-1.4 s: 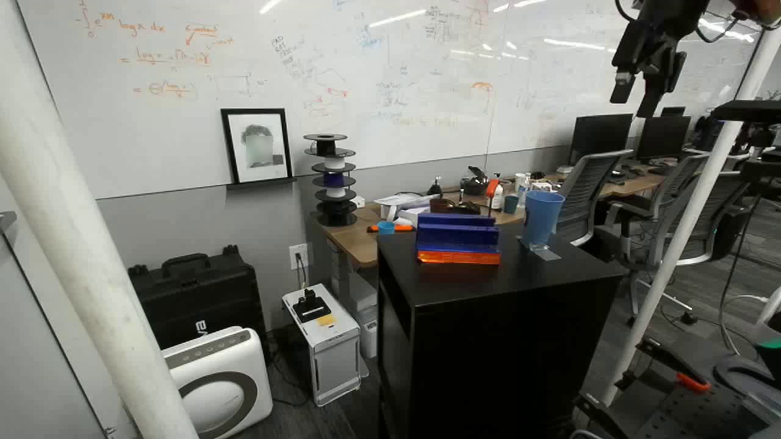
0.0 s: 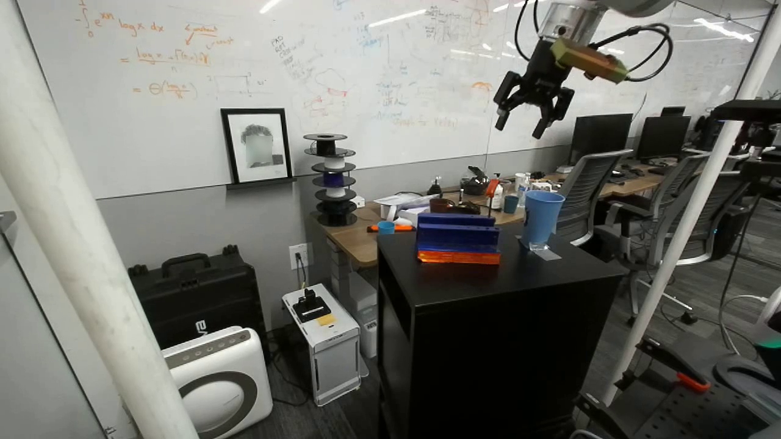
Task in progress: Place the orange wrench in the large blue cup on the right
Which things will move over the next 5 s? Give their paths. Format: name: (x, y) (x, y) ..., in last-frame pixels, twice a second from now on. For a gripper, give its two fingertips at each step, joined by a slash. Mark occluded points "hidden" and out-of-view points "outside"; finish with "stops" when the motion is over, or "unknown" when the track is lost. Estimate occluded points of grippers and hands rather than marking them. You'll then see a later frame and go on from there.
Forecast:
orange-handled hex wrench: (492, 201) (492, 201) (492, 201) (489, 201) (488, 201) (487, 199) (489, 194) (490, 189) (500, 170) (521, 148) (540, 157)
gripper: (536, 138)/(502, 131) (509, 172)/(475, 167) (499, 192)/(472, 187) (493, 199)/(485, 198) (506, 200)/(484, 197) (520, 188)/(485, 187) (504, 193)/(482, 193) (494, 192)/(486, 191) (500, 161)/(493, 161) (539, 131)/(531, 130) (564, 136)/(556, 135)

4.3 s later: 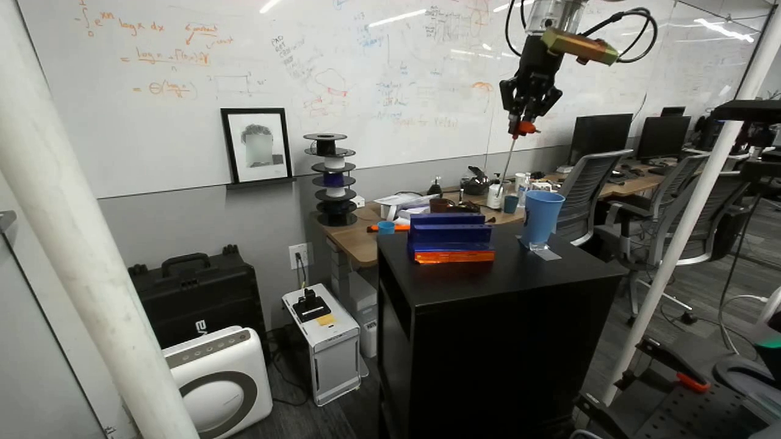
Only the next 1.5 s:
orange-handled hex wrench: (515, 145) (534, 154) (549, 166) (538, 194)
gripper: (521, 137)/(513, 136) (565, 131)/(556, 131) (554, 158)/(545, 158) (551, 180)/(531, 178)

